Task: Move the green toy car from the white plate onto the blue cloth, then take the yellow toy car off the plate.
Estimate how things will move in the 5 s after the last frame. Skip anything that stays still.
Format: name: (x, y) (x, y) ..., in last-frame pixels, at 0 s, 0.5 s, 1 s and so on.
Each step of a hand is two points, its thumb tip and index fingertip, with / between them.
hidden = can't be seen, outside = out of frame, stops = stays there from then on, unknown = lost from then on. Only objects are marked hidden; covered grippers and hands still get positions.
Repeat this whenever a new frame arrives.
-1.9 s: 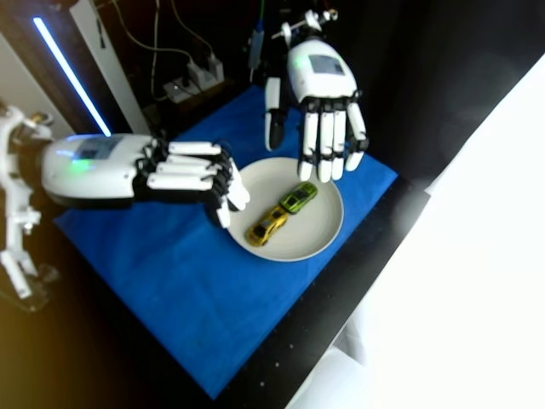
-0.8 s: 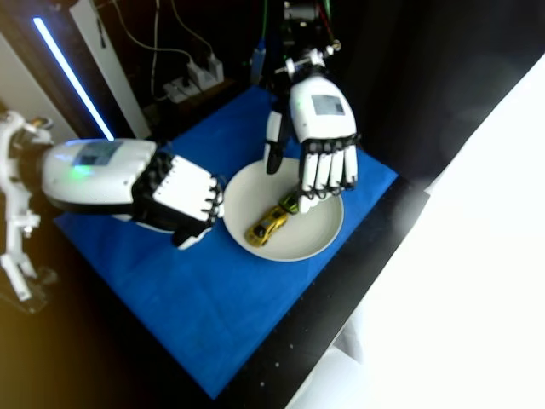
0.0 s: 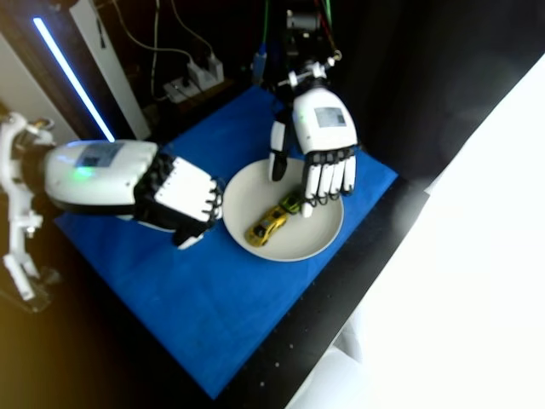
green toy car: (298, 197) (298, 197) (300, 196) (304, 195) hidden hidden hidden hidden hidden (261, 135) (261, 135)
left robot hand: (175, 228)/(220, 214) (176, 229)/(220, 215) (177, 230)/(221, 215) (177, 233)/(220, 215) (177, 232)/(219, 216) (178, 229)/(217, 217) (175, 232)/(217, 219) (174, 235)/(217, 220) (174, 233)/(220, 221) (184, 229)/(232, 219) (223, 209)/(277, 201)
right robot hand: (276, 179)/(307, 215) (277, 181)/(306, 216) (277, 185)/(307, 218) (284, 186)/(306, 217) (285, 180)/(302, 203) (283, 171)/(296, 185) (260, 137)/(270, 147) (239, 113)/(248, 123) (225, 98)/(255, 119) (221, 86)/(276, 115) (238, 91)/(285, 110)

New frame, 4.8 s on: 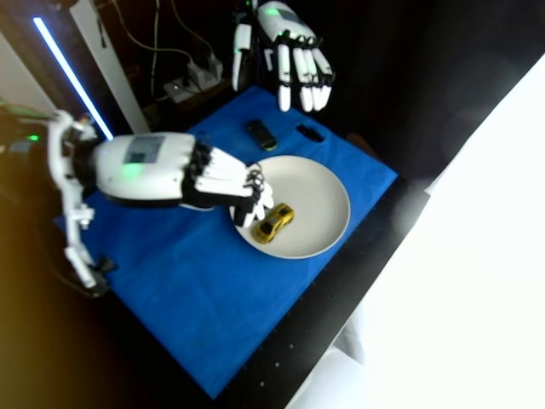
left robot hand: (215, 207)/(270, 203) (243, 212)/(295, 196) (261, 216)/(300, 209) (264, 218)/(300, 212) (266, 220)/(300, 216) (268, 220)/(303, 216) (270, 218)/(306, 215) (270, 219)/(298, 220) (270, 220)/(296, 222) (272, 221)/(290, 228) (255, 218)/(277, 225)

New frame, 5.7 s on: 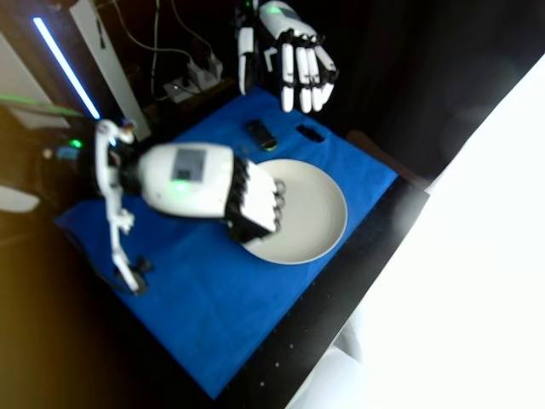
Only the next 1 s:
left robot hand: (232, 214)/(257, 221) (174, 191)/(202, 185) (132, 189)/(159, 184)

